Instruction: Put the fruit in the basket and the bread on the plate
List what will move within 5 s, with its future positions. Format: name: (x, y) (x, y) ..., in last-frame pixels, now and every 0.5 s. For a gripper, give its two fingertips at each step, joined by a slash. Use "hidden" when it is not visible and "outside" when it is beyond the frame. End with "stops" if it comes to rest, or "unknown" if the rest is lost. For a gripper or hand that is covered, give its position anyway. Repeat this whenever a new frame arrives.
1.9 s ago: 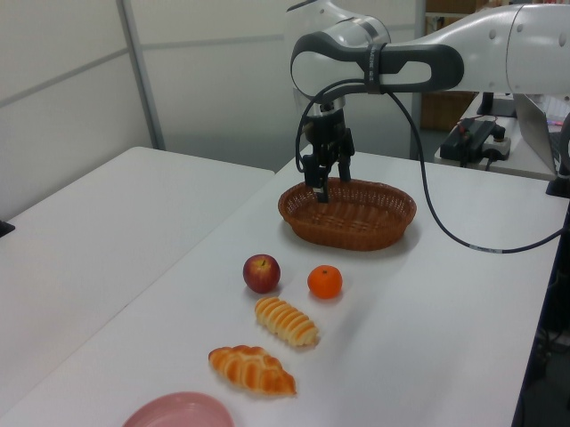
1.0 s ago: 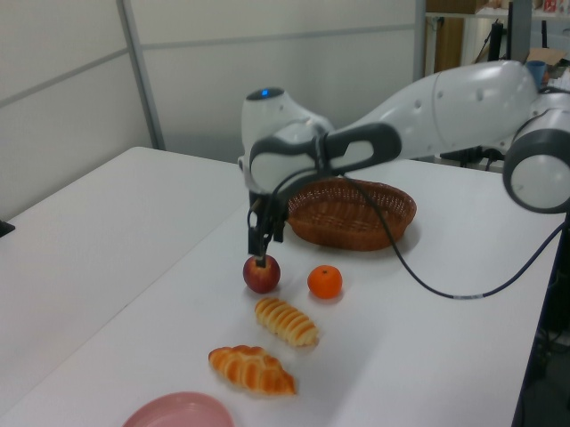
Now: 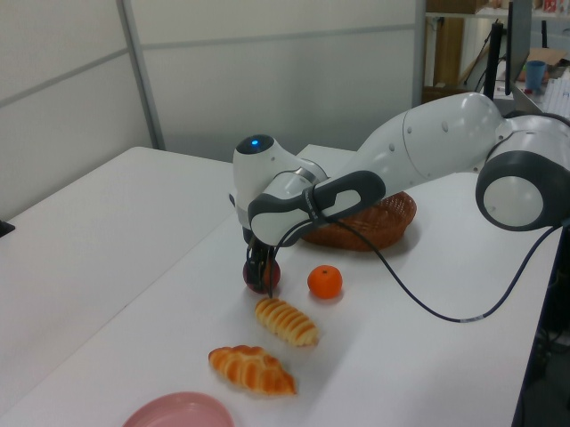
red apple: (262, 273) (258, 268) (295, 195) (361, 193) (359, 204) (359, 210) stops
small striped bread roll: (287, 321) (287, 321) (287, 321) (287, 321) (287, 321) (287, 321) (287, 321) (287, 321) (287, 322) (280, 323) (250, 324)
gripper: (270, 260)/(259, 287) (268, 256)/(253, 281) (305, 188)/(283, 206) (374, 187)/(352, 204) (377, 203)/(357, 225) (353, 180)/(330, 197) (299, 229)/(281, 252) (275, 288)/(260, 317) (278, 304)/(268, 329) (275, 312)/(272, 320) (253, 304)/(250, 310)

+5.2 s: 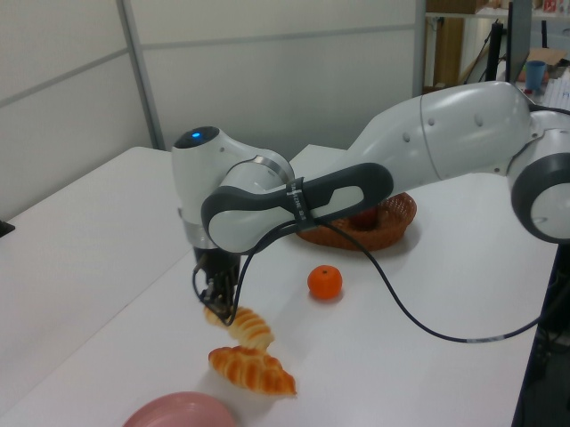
small striped bread roll: (240, 325) (173, 399) (162, 425) stops
orange: (325, 282) (325, 282) (325, 282) (325, 282) (325, 282) (325, 282) (325, 282) (324, 280) (313, 264) (329, 181) (330, 204)
gripper: (230, 308)/(227, 315) (160, 380)/(157, 388) (159, 404)/(153, 421) (175, 316)/(151, 351) (288, 252)/(276, 284) (335, 252)/(331, 282) (342, 262)/(340, 293) (329, 265)/(328, 296) (321, 256)/(314, 281) (339, 175)/(322, 192) (342, 213)/(327, 231)

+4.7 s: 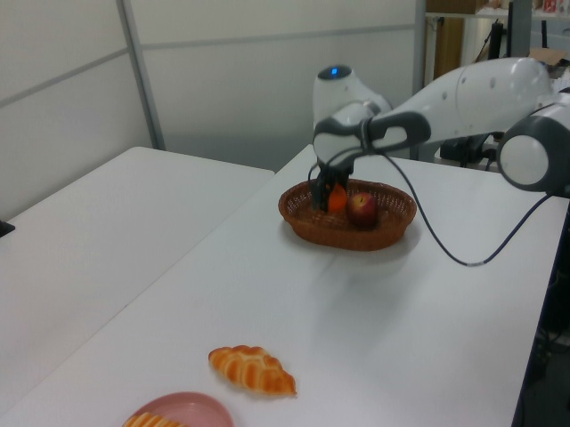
orange: (332, 198) (328, 209) (325, 217) (325, 217) hidden (325, 217) stops
large golden croissant: (252, 370) (252, 370) (252, 370) (252, 370) (252, 370) (253, 371) (249, 367) (219, 369) (158, 393) (170, 405) (177, 404)
gripper: (343, 191)/(326, 207) (342, 208)/(326, 228) (336, 185)/(314, 203) (293, 233)/(275, 256) (265, 315)/(254, 349) (260, 355)/(253, 387) (258, 363)/(255, 375) (238, 353)/(235, 363) (165, 383)/(159, 394) (177, 397)/(172, 410) (192, 393)/(186, 417)

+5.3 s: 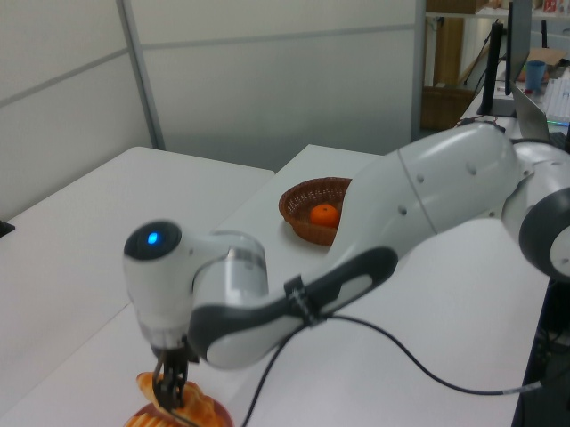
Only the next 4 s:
gripper: (191, 366)/(178, 404) (241, 268)/(218, 306) (306, 194)/(281, 218) (338, 171)/(313, 189) (345, 174)/(320, 192) (349, 176)/(324, 194) (348, 177)/(323, 195) (346, 181)/(322, 199) (345, 185)/(321, 203)

